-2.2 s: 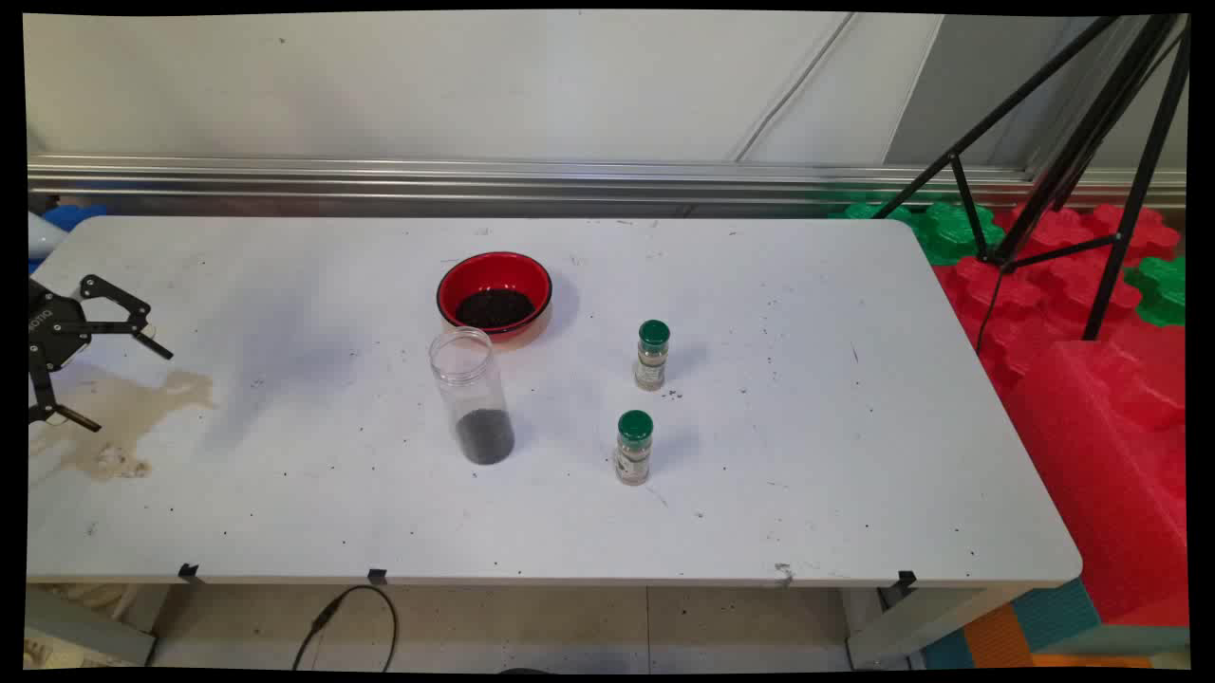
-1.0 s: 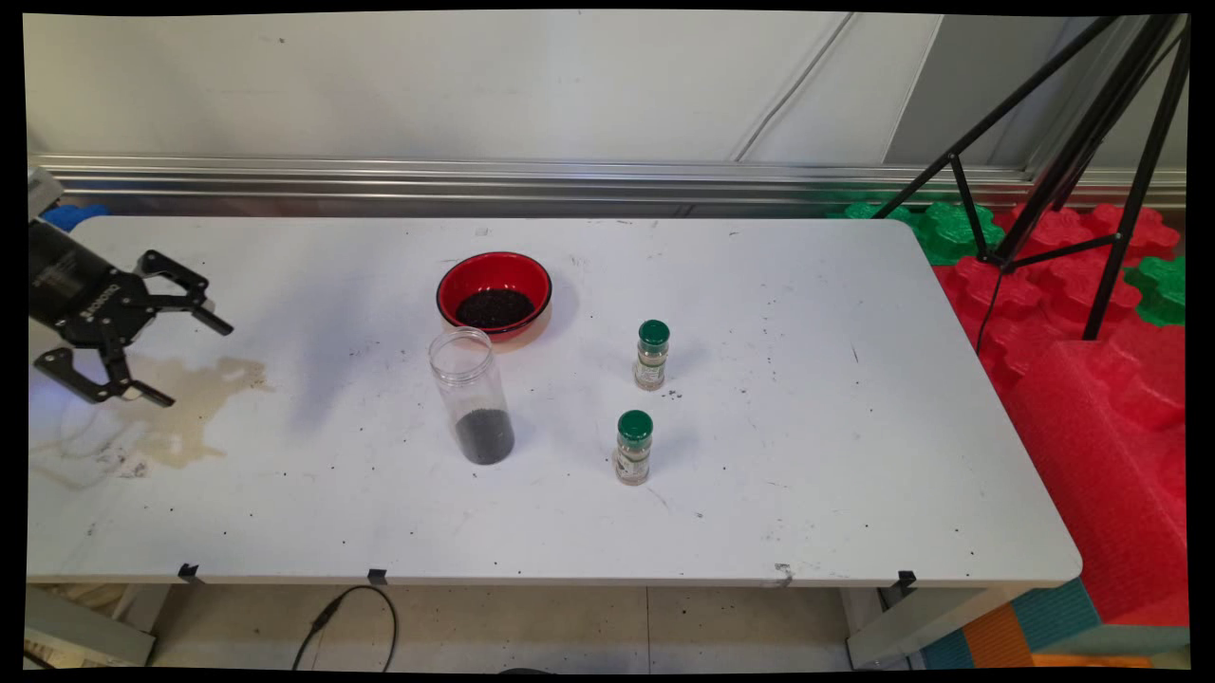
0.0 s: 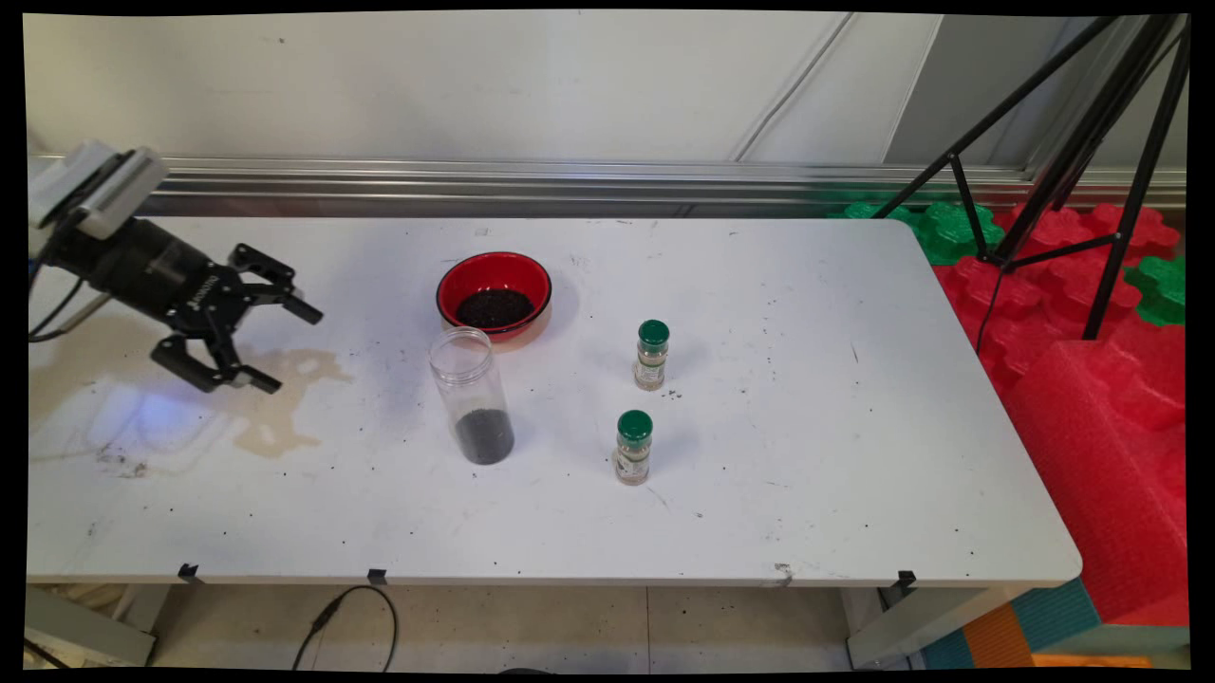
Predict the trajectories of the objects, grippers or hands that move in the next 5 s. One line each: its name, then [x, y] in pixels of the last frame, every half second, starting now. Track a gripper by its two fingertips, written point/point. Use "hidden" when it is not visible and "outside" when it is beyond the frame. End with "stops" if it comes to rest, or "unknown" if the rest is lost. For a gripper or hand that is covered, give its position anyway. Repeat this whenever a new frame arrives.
clear plastic jar: [473, 395] [473, 395] [473, 395] [473, 395] [473, 395] [474, 395] [482, 395] [490, 393] [493, 392] [493, 382] [490, 345]
black two-finger gripper: [319, 319]/[279, 387] [368, 320]/[335, 387] [409, 327]/[378, 392] [445, 342]/[416, 408] [470, 357]/[445, 423] [494, 366]/[470, 434] [510, 368]/[488, 438] [518, 368]/[498, 437] [523, 372]/[508, 426] [525, 363]/[513, 410] [524, 325]/[513, 371]

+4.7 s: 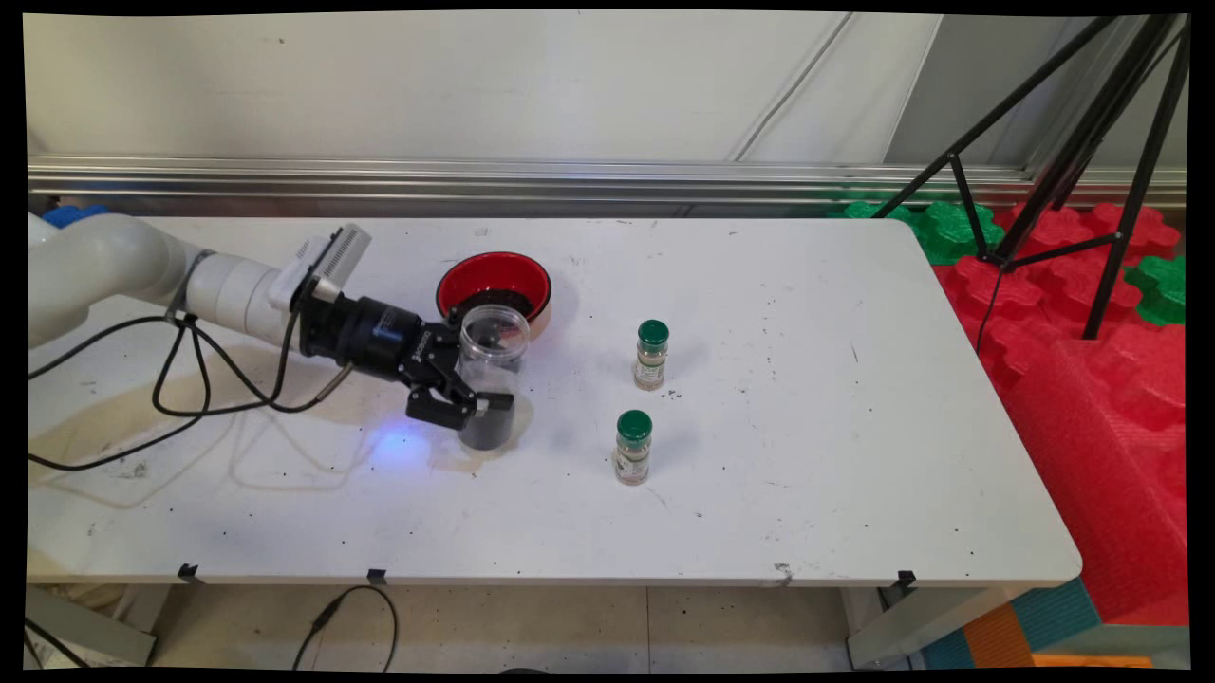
clear plastic jar: [492, 376] [489, 318] [486, 261] [483, 203] [474, 153] [466, 126] [460, 114] [466, 116] [472, 118] [477, 123] [480, 139]
black two-finger gripper: [526, 355]/[513, 402] [523, 300]/[513, 343] [519, 245]/[513, 285] [516, 190]/[512, 226] [504, 144]/[504, 174] [494, 118]/[496, 147] [488, 105]/[488, 136] [492, 107]/[492, 142] [495, 110]/[495, 148] [498, 113]/[498, 156] [501, 122]/[499, 168]

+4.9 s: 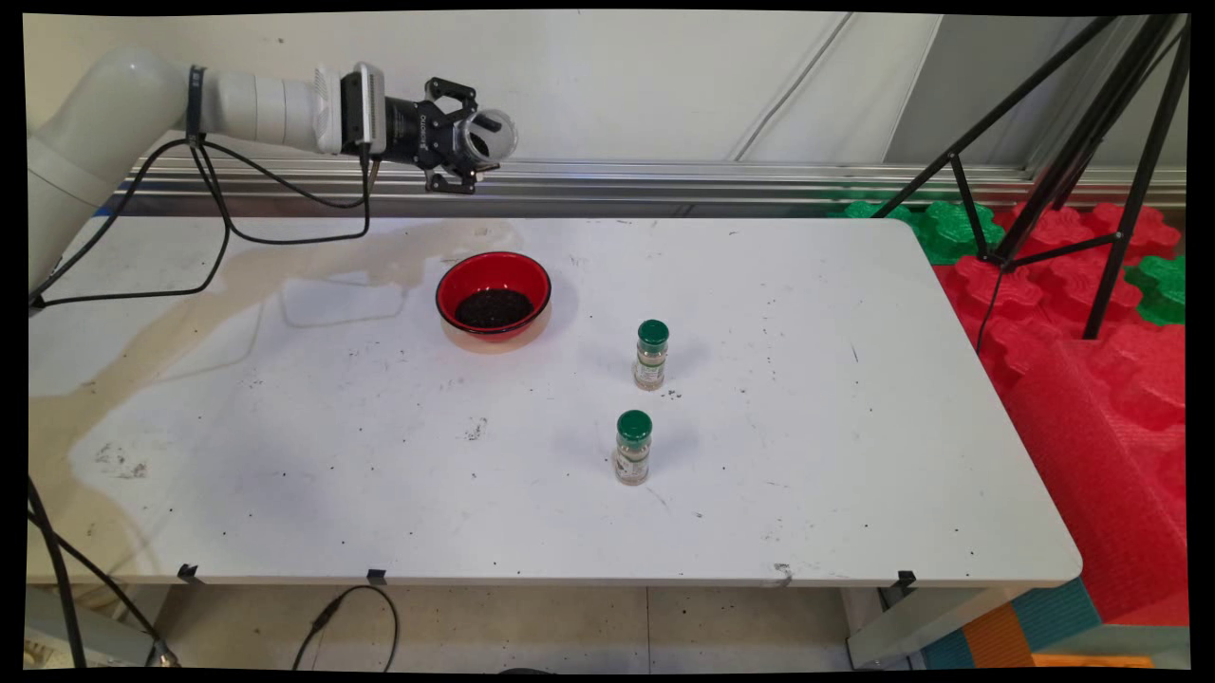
clear plastic jar: [480, 137] [477, 158] [474, 178] [469, 187] [466, 189] [463, 189] [461, 188] [461, 186] [461, 183] stops
black two-finger gripper: [501, 120]/[499, 165] [501, 141]/[495, 186] [501, 161]/[491, 205] [496, 172]/[483, 209] [494, 178]/[479, 209] [493, 181]/[477, 207] [492, 184]/[477, 205] [492, 182]/[478, 203] [493, 180]/[480, 200] stops

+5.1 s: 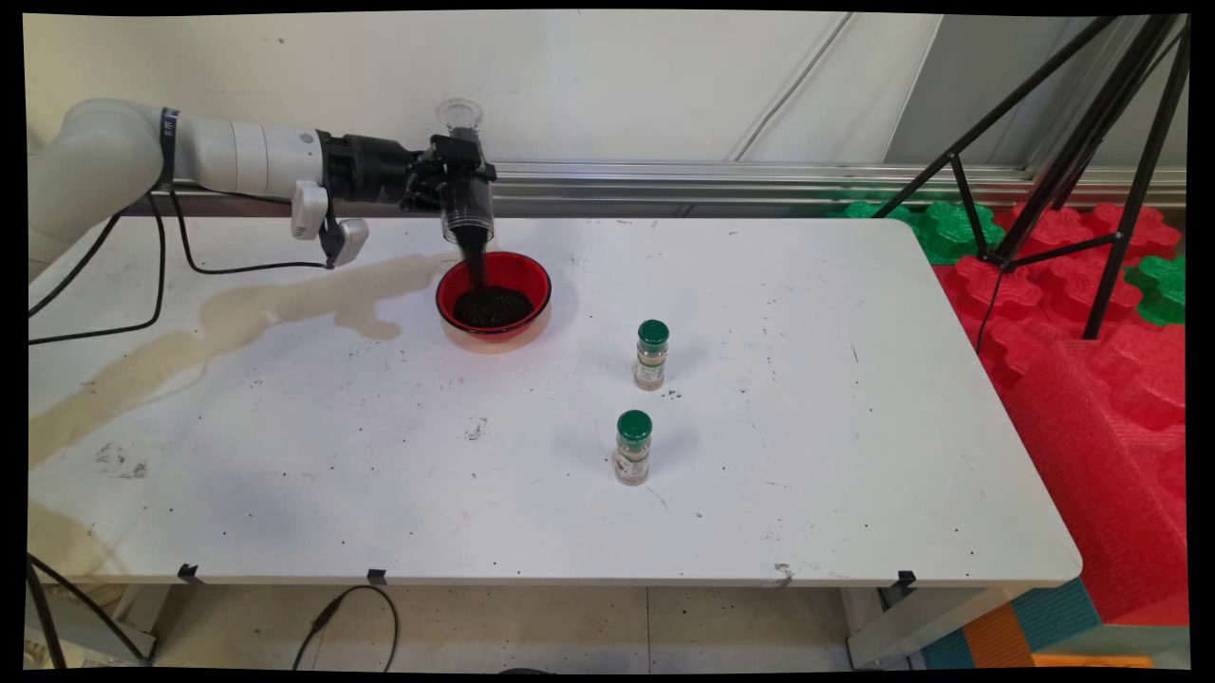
clear plastic jar: [463, 173] [463, 171] [463, 169] [463, 166] [464, 163] [465, 159] [465, 154] stops
black two-finger gripper: [495, 175]/[482, 192] [495, 173]/[484, 190] [495, 173]/[484, 188] [497, 171]/[486, 185] [497, 170]/[487, 180] [498, 167]/[488, 176] [499, 165]/[490, 171] stops

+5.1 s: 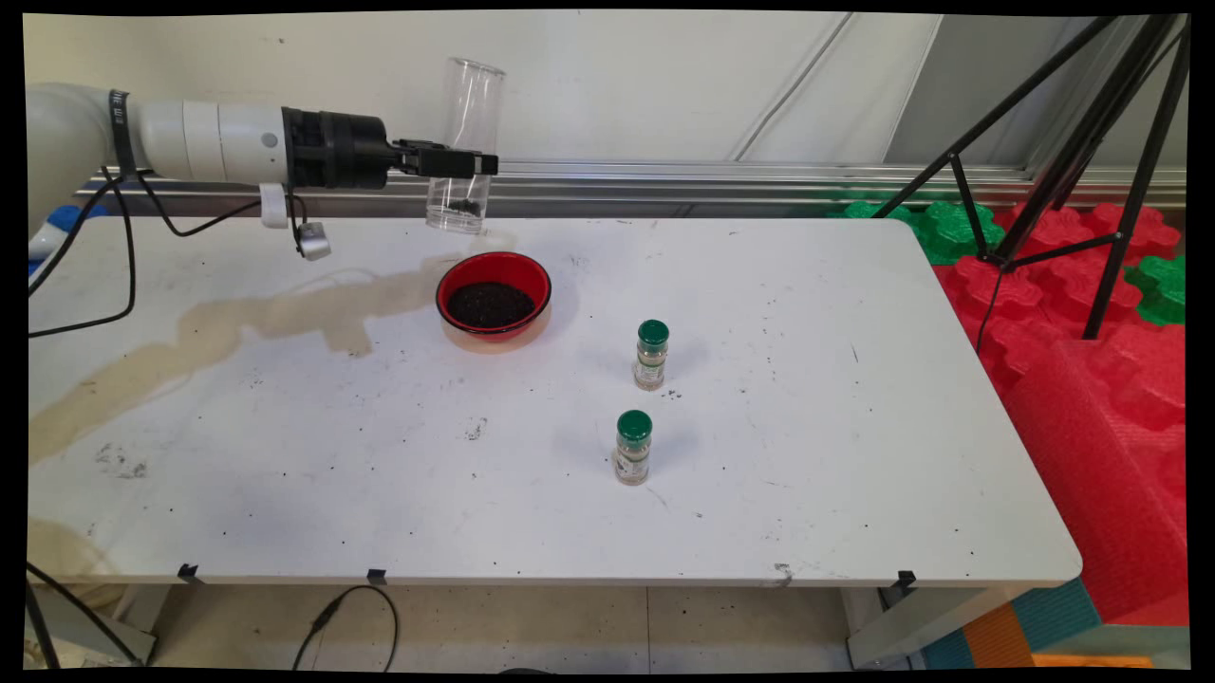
clear plastic jar: [463, 146] [464, 150] [461, 153] [458, 159] [448, 165] [436, 161] [425, 139] [407, 116] [383, 112] [373, 139] [386, 214]
black two-finger gripper: [497, 165]/[492, 161] [497, 168]/[491, 167] [493, 161]/[486, 176] [490, 154]/[479, 186] [482, 148]/[471, 195] [471, 141]/[462, 191] [458, 121]/[452, 174] [441, 101]/[436, 149] [427, 101]/[414, 138] [420, 132]/[399, 165] [431, 207]/[408, 241]

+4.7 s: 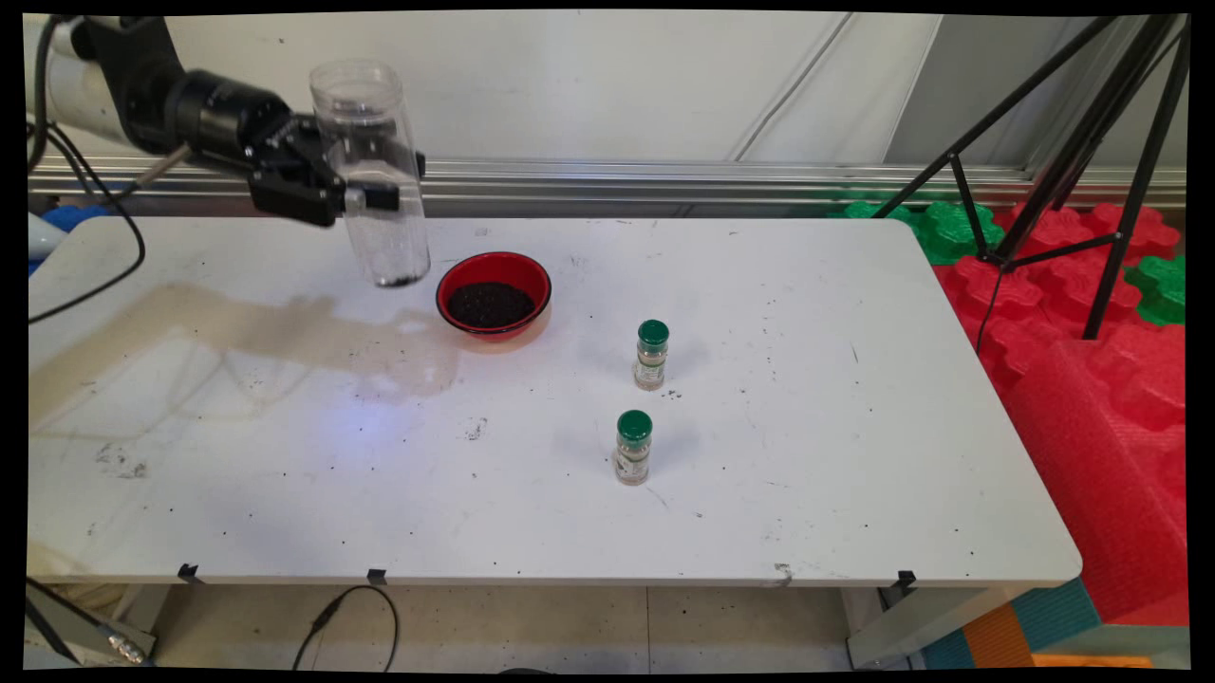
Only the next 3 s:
clear plastic jar: [374, 171] [397, 251] [435, 315] [459, 342] [478, 365] [482, 374] [480, 379]
black two-finger gripper: [421, 165]/[399, 197] [440, 243]/[418, 277] [467, 300]/[454, 338] [490, 325]/[479, 364] [509, 346]/[499, 386] [513, 355]/[503, 397] [513, 359]/[503, 402]

